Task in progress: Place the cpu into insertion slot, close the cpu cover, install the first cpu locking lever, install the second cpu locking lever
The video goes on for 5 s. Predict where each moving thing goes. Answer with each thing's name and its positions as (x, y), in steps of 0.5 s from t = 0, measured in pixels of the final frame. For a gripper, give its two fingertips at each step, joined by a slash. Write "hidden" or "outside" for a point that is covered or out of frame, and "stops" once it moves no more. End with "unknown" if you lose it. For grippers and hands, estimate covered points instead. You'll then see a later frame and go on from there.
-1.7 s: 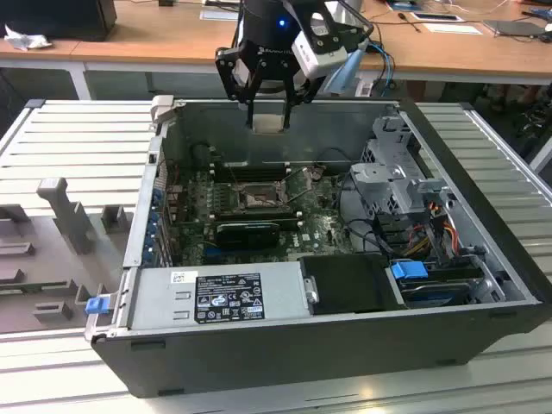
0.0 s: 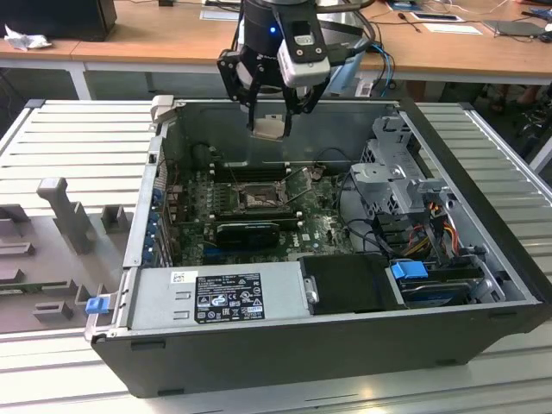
gripper: (286, 145)/(255, 140) (286, 146)/(256, 140) (287, 146)/(257, 139) (287, 147)/(258, 139) (288, 148)/(259, 139) (288, 149)/(260, 138) (288, 150)/(261, 138) (288, 150)/(262, 138) (288, 151)/(263, 138) stops

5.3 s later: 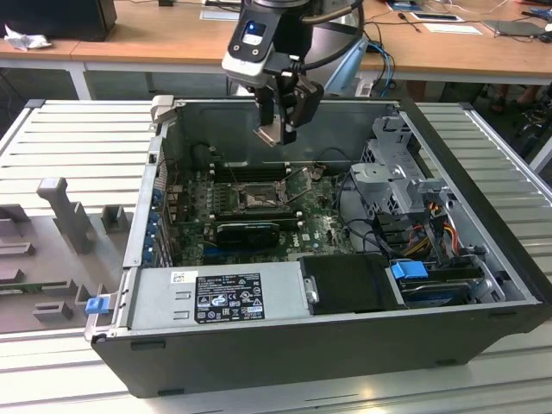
silver square cpu: (275, 133) (276, 134) (277, 136) (278, 139) (278, 142) (278, 147) (277, 152) (276, 156) (276, 161) (275, 166) (274, 169)
gripper: (288, 155)/(268, 138) (287, 156)/(270, 139) (286, 159)/(273, 140) (285, 163)/(275, 143) (284, 167)/(275, 148) (283, 173)/(274, 153) (282, 177)/(274, 158) (281, 180)/(275, 160) (281, 183)/(275, 163) (280, 189)/(274, 169) (279, 195)/(274, 175)

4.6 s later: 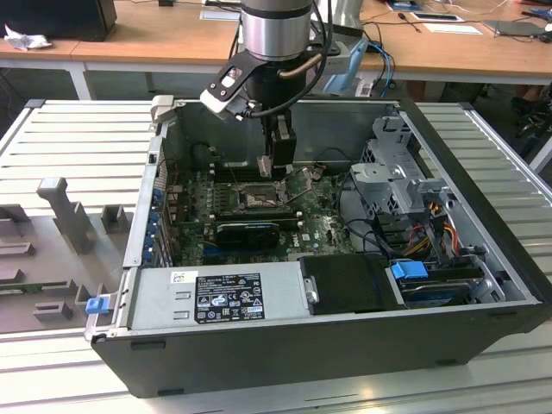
silver square cpu: (275, 166) (274, 170) (273, 173) (272, 176) (272, 177) (271, 177) (268, 180) (265, 180) (263, 181) stops
gripper: (280, 190)/(274, 170) (278, 197)/(274, 177) (277, 200)/(273, 180) (276, 199)/(272, 180) (276, 200)/(272, 181) (276, 201)/(272, 182) (272, 203)/(268, 184) (267, 203)/(264, 184) stops

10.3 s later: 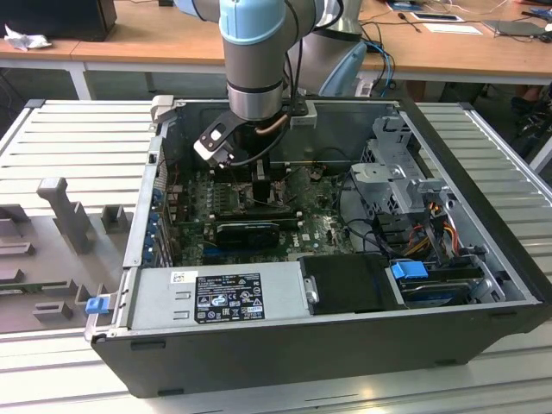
gripper: (263, 218)/(260, 196) (263, 215)/(260, 194) (262, 209)/(261, 199) (262, 203)/(262, 203) (262, 201)/(262, 201) (262, 199)/(262, 198) (268, 199)/(268, 198) (271, 198)/(271, 197) (273, 195)/(273, 195) (274, 192)/(274, 191) (276, 190)/(276, 190)

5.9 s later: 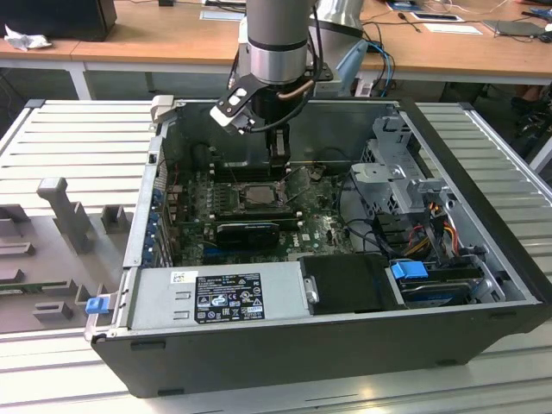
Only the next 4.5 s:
gripper: (277, 185)/(277, 185) (282, 185)/(282, 185) (285, 185)/(285, 184) (289, 184)/(289, 184) (293, 183)/(293, 183) (297, 183)/(297, 183) (303, 183)/(303, 182) (307, 182)/(307, 182) (314, 182)/(314, 182) (323, 182)/(323, 182)

